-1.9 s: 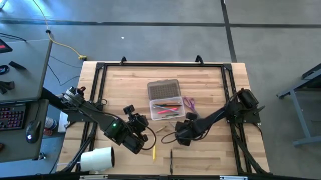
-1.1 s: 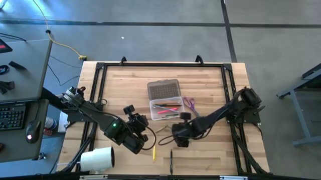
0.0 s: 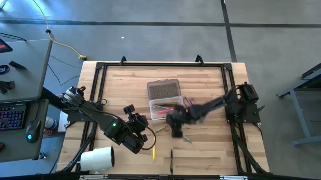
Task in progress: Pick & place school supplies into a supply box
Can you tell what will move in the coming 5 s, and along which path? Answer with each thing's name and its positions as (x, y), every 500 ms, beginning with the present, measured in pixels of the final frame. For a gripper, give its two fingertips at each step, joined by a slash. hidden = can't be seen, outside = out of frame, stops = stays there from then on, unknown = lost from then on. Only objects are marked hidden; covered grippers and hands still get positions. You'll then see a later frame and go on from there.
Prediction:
pale green pen: (180, 134) (180, 134) (181, 132) (181, 131) (181, 131) (181, 131) (177, 127) (172, 118) (167, 110) (167, 114) (166, 113)
robot's right gripper: (171, 126)/(171, 122) (174, 134)/(175, 129) (178, 131)/(179, 128) (179, 131)/(180, 128) (179, 130)/(180, 128) (179, 129)/(179, 128) (170, 125)/(170, 124) (166, 109)/(166, 109) (163, 113)/(164, 110) (160, 137)/(159, 133) (158, 135)/(158, 131)

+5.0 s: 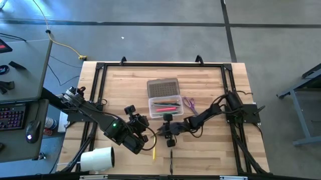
yellow-green pencil: (156, 134) (157, 134) (163, 130) (170, 115) (168, 112) stops
robot's right gripper: (158, 135)/(158, 131) (160, 135)/(160, 134) (158, 129)/(158, 129) (165, 114)/(165, 113) (164, 114)/(164, 111) (164, 148)/(162, 144) (173, 158)/(170, 154) (171, 157)/(168, 153) (171, 157)/(168, 153) (169, 160)/(165, 157) (176, 167)/(172, 164)

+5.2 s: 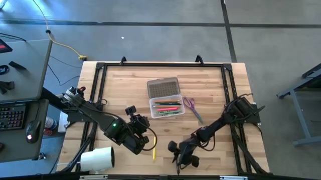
clear plastic supply box: (166, 98) (166, 98) (166, 98) (166, 98) (166, 98) (166, 98) (166, 98) (166, 98) (166, 97) (168, 92) (168, 92)
dark green pencil: (168, 103) (168, 103) (168, 103) (168, 103) (168, 103) (168, 103) (168, 103) (168, 103) (169, 102) (170, 98) (170, 97)
pale green pen: (167, 113) (167, 113) (167, 113) (167, 113) (167, 113) (167, 113) (167, 113) (167, 113) (167, 112) (169, 107) (169, 106)
yellow-green pencil: (168, 112) (168, 112) (168, 112) (168, 112) (168, 112) (168, 112) (168, 112) (168, 112) (168, 111) (169, 106) (169, 105)
black pen: (177, 163) (178, 163) (176, 162) (171, 156) (171, 155) (170, 152) (167, 141) (164, 130) (163, 119) (167, 109) (168, 105)
robot's right gripper: (178, 164)/(174, 162) (178, 162)/(174, 160) (177, 163)/(175, 162) (170, 156)/(170, 155) (170, 155)/(168, 152) (172, 157)/(171, 153) (177, 156)/(177, 153) (171, 147)/(171, 146) (162, 119)/(162, 119) (165, 112)/(165, 111) (169, 109)/(169, 107)

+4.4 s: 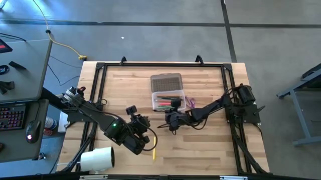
black pen: (167, 109) (168, 105) (168, 102) (169, 98) stops
robot's left gripper: (148, 117)/(150, 121) (148, 117)/(150, 121) (149, 116)/(151, 120) (149, 120)/(151, 124) (150, 141)/(152, 144) (153, 145)/(155, 148) (154, 146)/(156, 149) (153, 144)/(155, 147) (154, 140)/(156, 143) (154, 134)/(155, 137) (156, 127)/(157, 127)
robot's right gripper: (165, 113)/(166, 111) (168, 109)/(169, 109) (166, 108)/(167, 105) (165, 112)/(166, 109) (175, 127)/(175, 123) (177, 127)/(177, 123) (175, 121)/(175, 117) (173, 115)/(173, 112) (172, 117)/(172, 113) (172, 117)/(172, 114) (173, 123)/(172, 120)

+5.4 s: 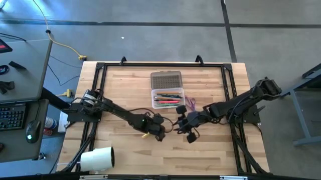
yellow pen: (152, 130) (153, 130) (152, 132) (149, 133) (150, 132) (154, 126) (161, 115) (168, 103) (170, 98) stops
robot's left gripper: (159, 126)/(159, 127) (152, 129)/(153, 132) (138, 122)/(139, 123) (138, 128)/(138, 129) (138, 128)/(139, 129) (141, 131)/(142, 132) (143, 133)/(144, 135) (144, 135)/(145, 136) (145, 135)/(145, 136) stops
robot's right gripper: (174, 129)/(173, 126) (167, 135)/(165, 129) (162, 134)/(160, 128) (157, 137)/(155, 131) (157, 132)/(156, 128) (155, 127)/(155, 126) (177, 102)/(177, 101) (173, 101)/(173, 101) (173, 100)/(174, 98) (171, 103)/(172, 99) (171, 105)/(171, 101)

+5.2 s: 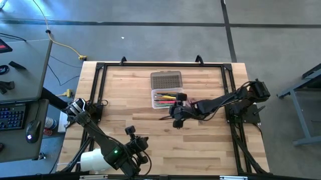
purple-handled scissors: (193, 109) (193, 109) (193, 109) (194, 109) (203, 108) (204, 109) (205, 109) (205, 109) (205, 109) (206, 111) (207, 116)
robot's left gripper: (148, 137)/(148, 138) (154, 137)/(155, 138) (158, 131)/(158, 132) (159, 131)/(159, 132) (159, 131)/(159, 132) (159, 131)/(160, 132) stops
robot's right gripper: (170, 110)/(170, 106) (179, 113)/(180, 109) (196, 109)/(198, 106) (189, 114)/(190, 110) (202, 117)/(203, 114) (199, 106)/(201, 103) (199, 100)/(202, 98) (202, 102)/(205, 99) (201, 103)/(203, 100) (200, 105)/(201, 102) (196, 112)/(197, 108)

